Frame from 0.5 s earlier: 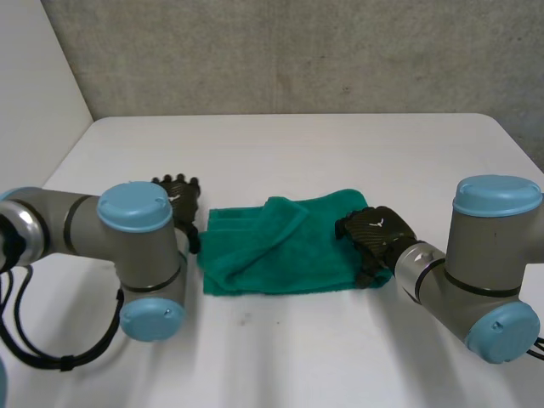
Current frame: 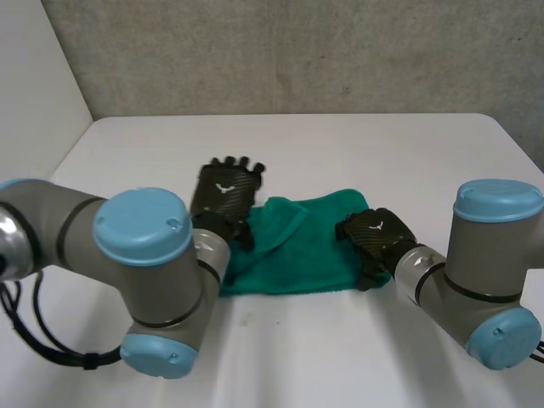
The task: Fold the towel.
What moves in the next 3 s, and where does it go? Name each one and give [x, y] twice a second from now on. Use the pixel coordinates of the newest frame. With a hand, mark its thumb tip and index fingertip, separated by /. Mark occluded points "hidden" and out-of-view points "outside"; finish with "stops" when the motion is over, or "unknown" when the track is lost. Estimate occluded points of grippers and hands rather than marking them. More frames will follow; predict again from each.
green towel: [292, 247] [291, 246] [290, 245] [288, 246] [272, 250] [262, 254] [264, 253]
left hand: [248, 247]/[260, 167] [220, 261]/[228, 186] [198, 272]/[201, 200] [189, 277]/[191, 199] [183, 262]/[184, 180] [213, 257]/[215, 176] [247, 286]/[248, 209]
right hand: [363, 286]/[339, 236] [366, 286]/[344, 239] [373, 285]/[354, 241] [372, 262]/[351, 219] [319, 245]/[285, 194] [284, 268]/[249, 207] [300, 271]/[276, 212]

